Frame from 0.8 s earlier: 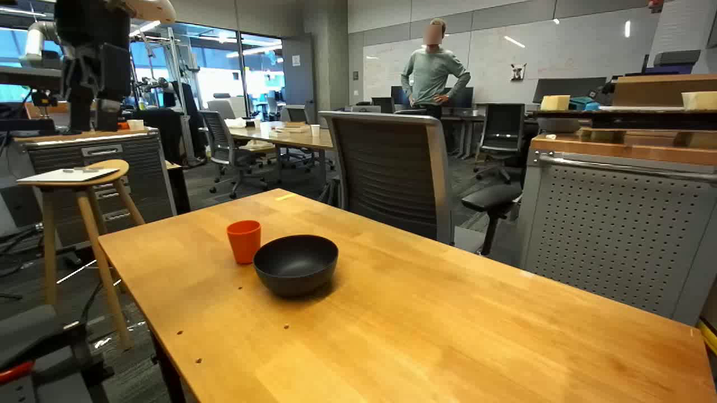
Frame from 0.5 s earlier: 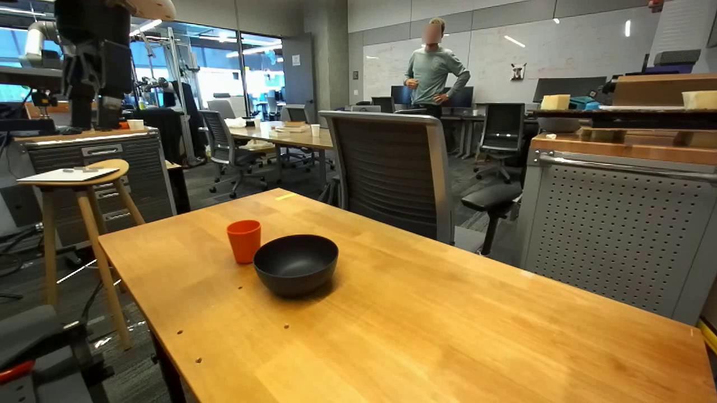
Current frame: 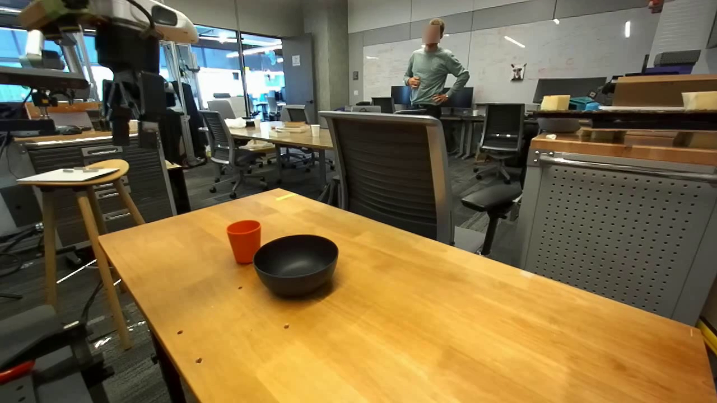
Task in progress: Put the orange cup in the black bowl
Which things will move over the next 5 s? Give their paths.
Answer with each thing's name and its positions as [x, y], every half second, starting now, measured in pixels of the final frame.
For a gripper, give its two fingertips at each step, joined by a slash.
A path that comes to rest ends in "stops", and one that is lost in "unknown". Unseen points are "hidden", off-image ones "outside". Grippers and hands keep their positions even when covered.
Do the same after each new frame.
orange cup: [244, 242] [244, 242] [244, 242] [244, 242] [243, 242] [242, 240] [247, 229] [265, 193] [270, 219] [276, 244] [275, 243]
gripper: [148, 147]/[123, 146] [196, 190]/[171, 185] [220, 214]/[195, 211] [241, 223]/[216, 221] [242, 238]/[226, 236] [232, 241]/[231, 240] [239, 229]/[238, 229] [261, 190]/[260, 190] [266, 212]/[265, 212] [274, 243]/[273, 242] [281, 251]/[279, 250]

